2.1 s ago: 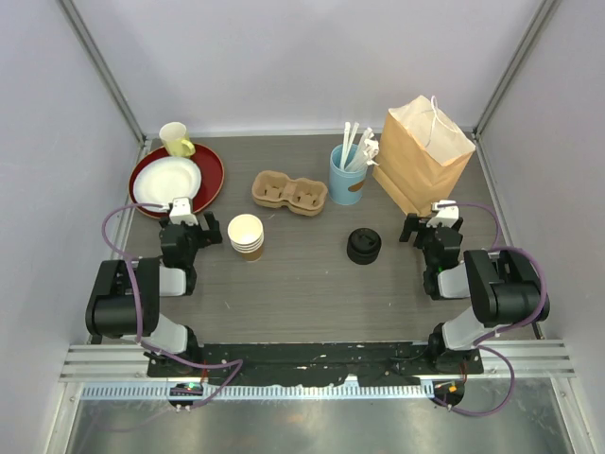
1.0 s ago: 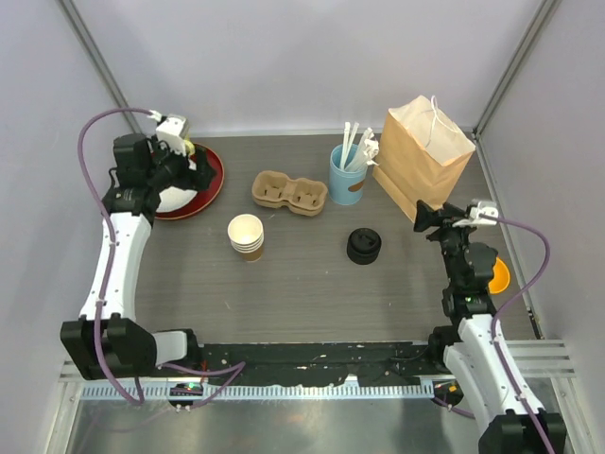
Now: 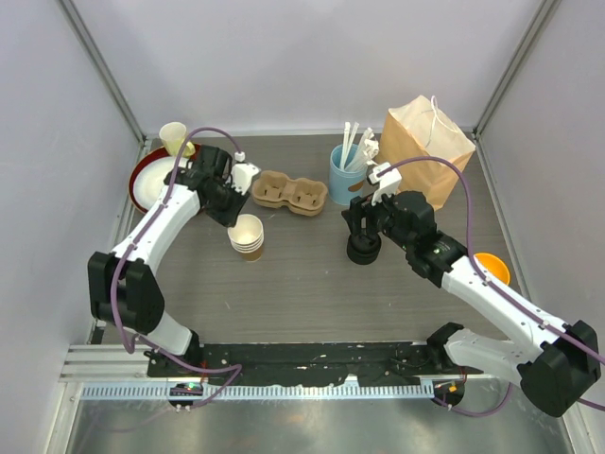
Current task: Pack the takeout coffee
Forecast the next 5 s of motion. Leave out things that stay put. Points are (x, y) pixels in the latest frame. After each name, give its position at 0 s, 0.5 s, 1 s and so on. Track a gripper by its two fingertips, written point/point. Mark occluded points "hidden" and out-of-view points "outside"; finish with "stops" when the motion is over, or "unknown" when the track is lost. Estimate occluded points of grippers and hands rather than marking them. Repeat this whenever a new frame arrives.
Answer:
brown paper cup: (247, 235) (245, 232) (247, 231) (245, 206) (281, 234) (320, 279) stops
robot's left gripper: (230, 221)/(235, 224) (233, 221)/(233, 221) (236, 219)/(237, 219) (225, 184)/(226, 184) (289, 219)/(289, 219) (316, 262)/(316, 262) (312, 245)/(322, 268) (231, 186)/(252, 201) (234, 210)/(244, 217) (243, 217)/(243, 217) (239, 215)/(239, 215)
robot's right gripper: (344, 212)/(366, 202) (338, 215)/(359, 205) (284, 204)/(302, 193) (269, 187)/(289, 178) (374, 158)/(400, 160) (384, 181)/(411, 182) (380, 183)/(407, 183) (368, 186)/(393, 185) (365, 188)/(390, 187) (365, 189)/(390, 188) (347, 196)/(369, 193)

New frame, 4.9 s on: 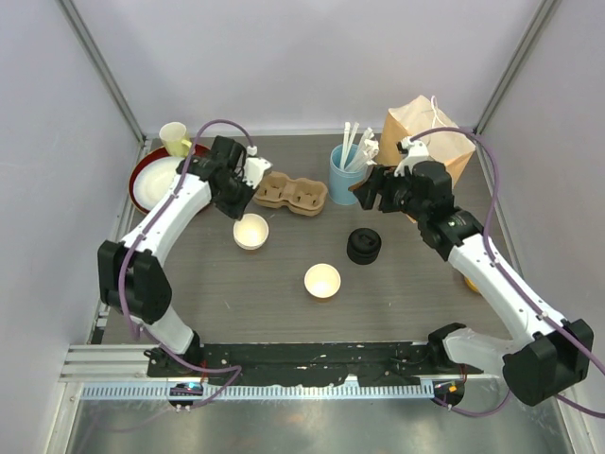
brown paper cup: (251, 232) (248, 223) (246, 215) (243, 208) (256, 231) (267, 264) (271, 279) stops
robot's left gripper: (240, 217)/(241, 218) (241, 218)/(242, 218) (243, 225)/(243, 225) (232, 196)/(232, 196) (237, 202)/(237, 203) (260, 253)/(260, 254) (266, 263)/(266, 264) (264, 259)/(265, 260) (255, 239)/(268, 255) (246, 230)/(262, 247) (244, 229)/(261, 246)
robot's right gripper: (355, 192)/(378, 190) (298, 215)/(316, 209) (267, 217)/(282, 212) (264, 204)/(280, 198) (306, 172)/(324, 167) (334, 183)/(353, 180) (351, 205)/(374, 200) (350, 231)/(370, 214) (365, 256)/(368, 236) (380, 255)/(377, 240) (375, 251)/(371, 238)

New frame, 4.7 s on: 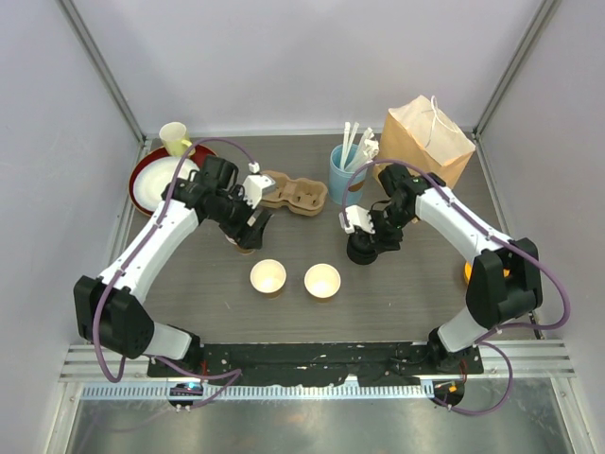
black cup lid: (364, 242) (364, 242) (364, 242) (365, 239) (355, 235) (307, 248) (265, 267) (268, 272) stops
robot's left gripper: (245, 229)/(261, 246) (244, 229)/(261, 246) (244, 230)/(260, 246) (244, 231)/(260, 247) (239, 227)/(256, 243) (210, 221)/(231, 231) (191, 223)/(214, 229) stops
robot's right gripper: (377, 253)/(373, 237) (373, 252)/(369, 240) (374, 252)/(371, 244) (371, 249)/(370, 247) (357, 238)/(357, 237) (282, 274)/(281, 272) (265, 279)/(265, 277) (271, 285)/(271, 283) stops

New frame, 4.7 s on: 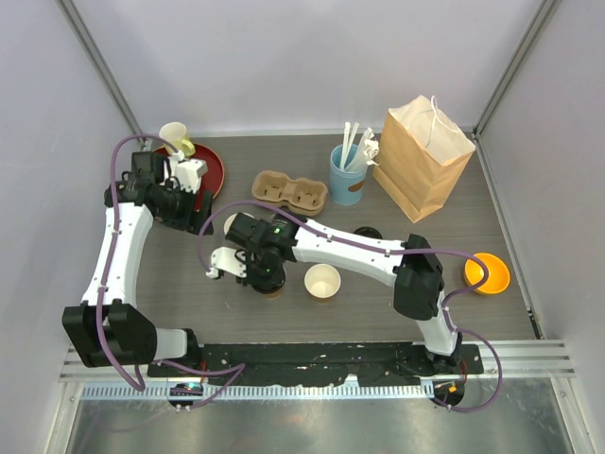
robot's left gripper: (189, 224)/(212, 231) (189, 224)/(212, 231) (189, 224)/(212, 231) (191, 225)/(214, 232) (212, 229)/(228, 235) (240, 264)/(240, 264) (245, 265)/(245, 265) (253, 275)/(253, 275) (252, 272)/(252, 272) (247, 269)/(247, 269) (248, 266)/(248, 266)
robot's right gripper: (268, 287)/(268, 285) (268, 285)/(268, 284) (268, 288)/(268, 283) (268, 292)/(267, 281) (259, 288)/(257, 266) (277, 263)/(277, 263) (266, 252)/(266, 252) (268, 265)/(268, 265) stops

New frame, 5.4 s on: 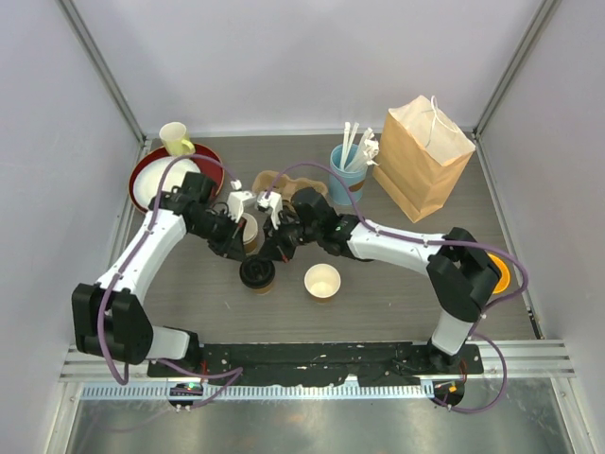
black cup lid: hidden hidden (366, 243) (366, 243) (366, 243) (366, 242) (358, 234) (333, 255) (320, 274) (320, 277) (322, 278)
robot's left gripper: (246, 259)/(246, 259) (248, 266)/(248, 266) (238, 243)/(251, 255) (231, 238)/(247, 251) stops
robot's right gripper: (258, 258)/(258, 257) (262, 263)/(262, 263) (272, 247)/(279, 231) (351, 229)/(367, 221) (353, 244)/(362, 239) (356, 244)/(358, 244) (355, 237)/(356, 236) (312, 262)/(312, 260) (315, 282)/(316, 281) stops

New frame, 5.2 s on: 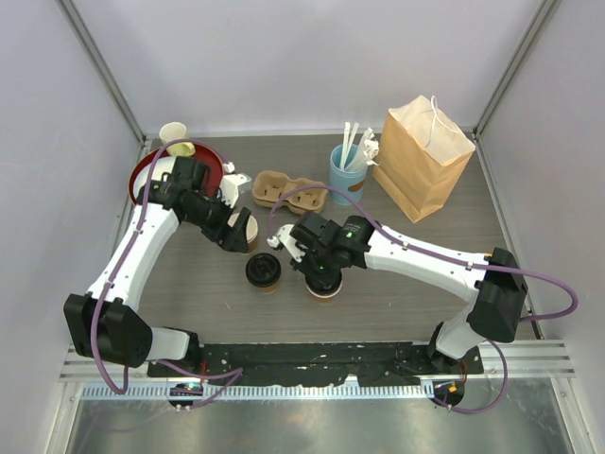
robot's left gripper: (231, 235)/(248, 248) (231, 235)/(247, 249) (231, 235)/(247, 249) (231, 235)/(247, 249) (231, 235)/(247, 249) (231, 236)/(247, 249) (236, 230)/(249, 242) (308, 260)/(308, 261) (324, 268)/(324, 268) (325, 280)/(325, 280) (319, 263)/(319, 263)
robot's right gripper: (317, 285)/(318, 283) (317, 289)/(318, 287) (317, 288)/(318, 286) (317, 287)/(318, 286) (317, 290)/(317, 288) (314, 296)/(321, 283) (313, 276)/(314, 274) (332, 263)/(332, 263) (331, 262)/(331, 262) (329, 275)/(329, 275) (322, 259)/(322, 259)

